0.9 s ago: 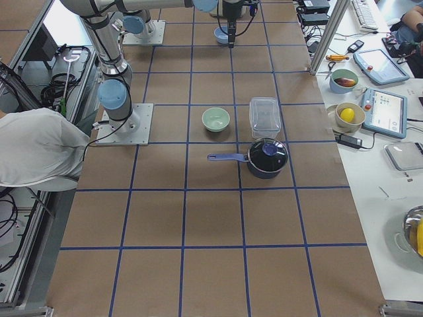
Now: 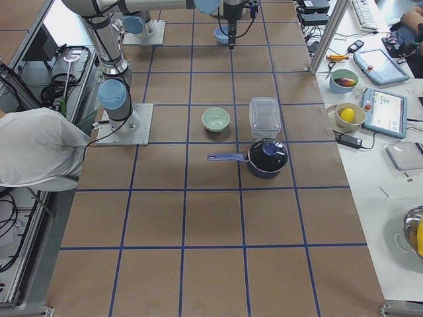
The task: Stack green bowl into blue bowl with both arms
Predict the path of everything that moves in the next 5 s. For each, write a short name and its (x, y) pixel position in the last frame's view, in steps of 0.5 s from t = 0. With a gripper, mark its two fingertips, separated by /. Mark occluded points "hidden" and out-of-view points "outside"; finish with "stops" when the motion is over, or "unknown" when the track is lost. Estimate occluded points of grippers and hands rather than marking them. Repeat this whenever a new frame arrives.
green bowl: (215, 120) (215, 120) (215, 120) (215, 120) (215, 120) (215, 120) (215, 120) (215, 120) (215, 120) (218, 112) (222, 91)
blue bowl: (224, 36) (224, 36) (224, 37) (225, 39) (226, 41) hidden hidden hidden (225, 65) stops
left gripper: (223, 26)/(223, 20) (222, 34)/(222, 30) (222, 39)/(222, 35) (223, 41)/(223, 38) (224, 44)/(224, 41) (224, 52)/(224, 50) (223, 64)/(223, 62) (227, 44)/(227, 40) (231, 21)/(231, 16) outside outside
right gripper: (231, 50)/(231, 44) (231, 50)/(231, 44) (232, 52)/(232, 46) (232, 57)/(232, 50) (233, 61)/(233, 54) (229, 84)/(229, 77) (222, 119)/(223, 111) (220, 125)/(221, 119) (219, 129)/(220, 125) (221, 124)/(221, 121) (222, 101)/(223, 98)

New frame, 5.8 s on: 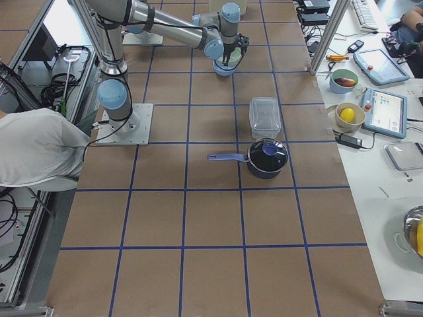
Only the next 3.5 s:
right gripper: (225, 65)/(226, 63) (225, 68)/(226, 65) (225, 70)/(226, 66) (225, 65)/(226, 61) (225, 51)/(226, 46) (227, 43)/(227, 38) (231, 48)/(231, 43) (234, 52)/(234, 46)

